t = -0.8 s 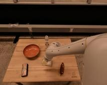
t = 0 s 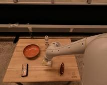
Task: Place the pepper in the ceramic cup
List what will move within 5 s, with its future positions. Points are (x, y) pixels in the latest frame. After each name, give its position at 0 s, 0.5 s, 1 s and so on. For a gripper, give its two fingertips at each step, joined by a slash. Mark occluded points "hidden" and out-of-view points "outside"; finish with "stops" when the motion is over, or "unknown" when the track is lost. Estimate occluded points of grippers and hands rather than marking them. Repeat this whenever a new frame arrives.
dark red dried pepper: (62, 69) (62, 69) (62, 69) (62, 69) (62, 69) (62, 69) (62, 69) (64, 68) (65, 64) (67, 58) (66, 52)
robot's right gripper: (48, 57)/(44, 67) (48, 57)/(44, 67) (49, 57)/(44, 67) (55, 59)/(50, 68) (62, 63)/(56, 70) (67, 64)/(60, 71) (66, 66)/(59, 71) (64, 66)/(62, 68) (65, 63)/(63, 65) (67, 56)/(65, 58) (68, 48)/(66, 50)

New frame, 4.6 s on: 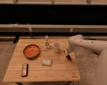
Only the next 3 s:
dark red dried pepper: (68, 56) (65, 51) (63, 45) (61, 41) (59, 42) (57, 43) (56, 43)
robot's right gripper: (67, 55)/(65, 56) (68, 47)/(66, 48) (64, 43)/(63, 45) (59, 40)/(58, 41) (57, 39)/(56, 40) (57, 38)/(53, 44) (57, 39)/(53, 46)

